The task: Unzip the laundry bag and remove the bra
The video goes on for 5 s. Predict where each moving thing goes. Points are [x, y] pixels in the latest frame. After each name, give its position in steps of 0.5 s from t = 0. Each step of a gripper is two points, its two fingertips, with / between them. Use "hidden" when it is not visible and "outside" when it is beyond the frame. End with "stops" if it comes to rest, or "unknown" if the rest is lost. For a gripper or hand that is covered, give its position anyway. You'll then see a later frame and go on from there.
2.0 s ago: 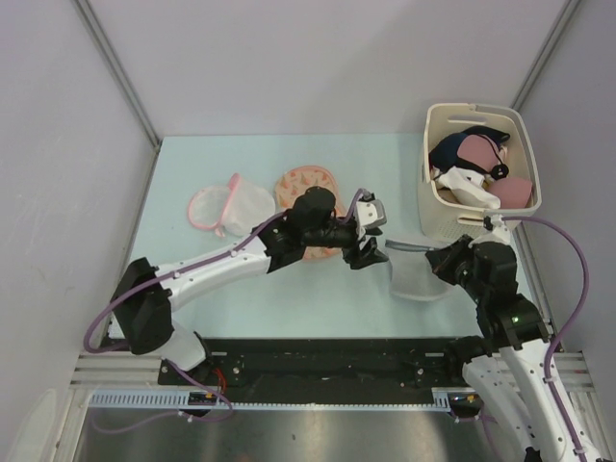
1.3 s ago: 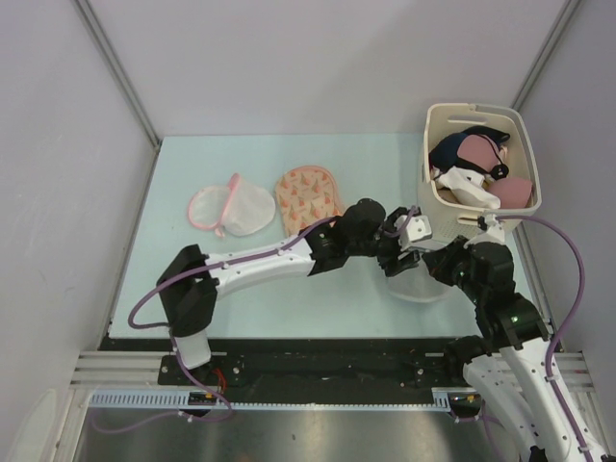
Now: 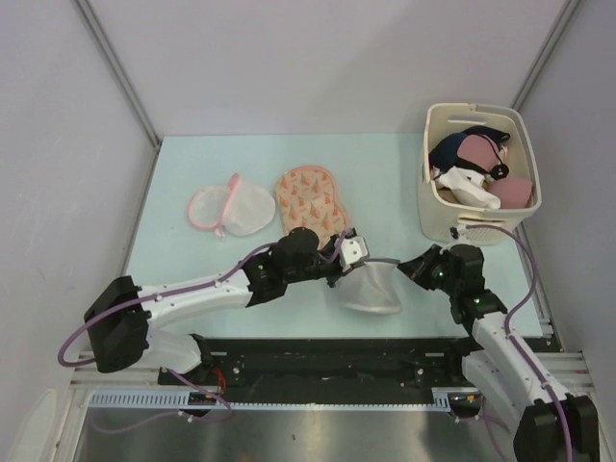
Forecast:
white mesh laundry bag with grey zipper: [369, 286] [372, 282] [386, 294] [391, 298] [391, 295] [390, 288] [377, 285] [364, 282] stops
black bra: hidden hidden [390, 296] hidden hidden hidden hidden [362, 280] stops
robot's left gripper: [363, 261]/[363, 261] [360, 253]/[361, 255] [376, 224]/[390, 260] [393, 256]/[404, 289] [403, 273]/[403, 273] [385, 261]/[385, 261] [377, 239]/[377, 239] [368, 227]/[384, 252] [355, 233]/[371, 258] [362, 239]/[378, 265] [368, 245]/[376, 258]
robot's right gripper: [401, 266]/[401, 266] [410, 254]/[410, 254] [414, 268]/[414, 268] [415, 267]/[415, 267] [419, 268]/[419, 268] [426, 256]/[426, 256] [434, 248]/[449, 257] [445, 248]/[461, 257] stops

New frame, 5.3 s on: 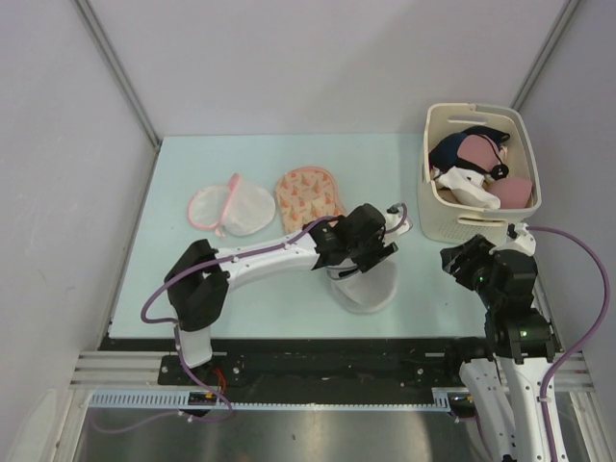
white mesh laundry bag with grey zipper: [364, 282] [363, 278] [372, 243] [365, 237] [361, 239] [358, 240] [350, 239] [338, 245] [350, 247] [355, 248] [362, 248]
black bra: [362, 280] [361, 279] [378, 244] [378, 235] [375, 238] [371, 238] [365, 238] [351, 253] [366, 245] [369, 237] [373, 229]
robot's left gripper: [365, 242]/[376, 260] [365, 245]/[365, 245] [361, 200]/[361, 200] [350, 215]/[350, 215] [344, 226]/[344, 226] [344, 225]/[344, 225] [330, 220]/[330, 220] [313, 209]/[313, 209] [316, 213]/[316, 213] [332, 235]/[332, 235] [326, 234]/[326, 234]
robot's right gripper: [444, 250]/[460, 260] [438, 250]/[454, 259] [398, 247]/[405, 250] [359, 255]/[370, 257] [375, 235]/[386, 240] [357, 229]/[372, 238] [359, 227]/[359, 227] [338, 241]/[338, 241] [351, 226]/[351, 226] [337, 205]/[337, 205] [351, 193]/[351, 193]

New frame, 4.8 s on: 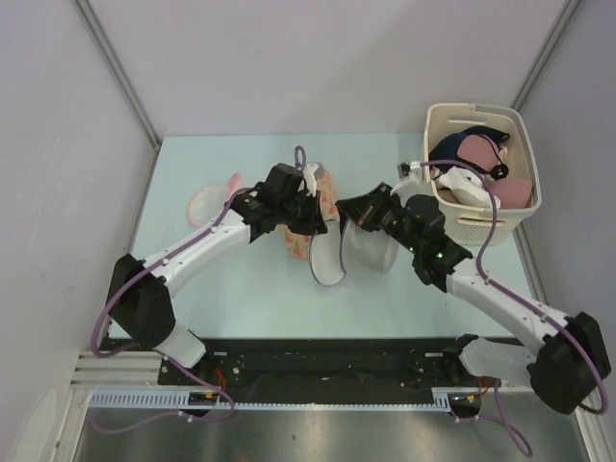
white mesh laundry bag with grey zipper: [355, 249] [374, 245] [371, 238] [371, 247] [377, 264] [375, 283] [363, 289] [362, 277] [361, 276] [357, 277] [330, 251]
black bra: [366, 234] [385, 220] [395, 215] [378, 221] [386, 212] [399, 202] [433, 178] [466, 147] [466, 150] stops
robot's left gripper: [327, 231]/[327, 231] [328, 242]/[328, 242] [310, 231]/[310, 231] [324, 247]/[324, 247] [333, 240]/[333, 240] [334, 263]/[334, 263] [333, 242]/[333, 242] [325, 236]/[325, 236] [318, 250]/[318, 250] [314, 247]/[314, 247] [304, 227]/[304, 227]
robot's right gripper: [338, 202]/[338, 202] [388, 181]/[388, 181] [428, 183]/[428, 183] [378, 185]/[378, 185] [367, 177]/[367, 177] [419, 148]/[419, 148] [467, 105]/[467, 105] [500, 76]/[500, 76] [479, 109]/[479, 109] [491, 105]/[502, 132] [507, 134]/[524, 162]

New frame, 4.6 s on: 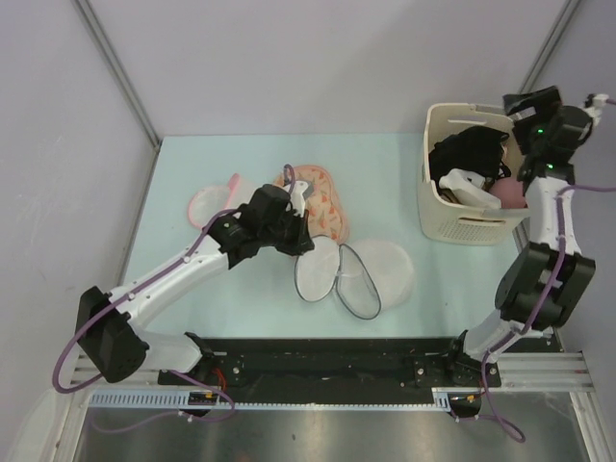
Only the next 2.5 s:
white mesh laundry bag with grey zipper: [356, 276] [325, 246] [291, 223] [258, 247] [251, 251] [247, 253]
robot's left gripper: [312, 246]/[312, 246] [301, 222]/[301, 222] [261, 198]/[261, 198] [212, 238]/[212, 238] [197, 230]/[233, 221] [243, 199]/[273, 202]
robot's right gripper: [507, 98]/[518, 125] [497, 147]/[517, 175] [491, 157]/[519, 183] [457, 172]/[487, 193] [435, 181]/[468, 197] [378, 216]/[415, 216]

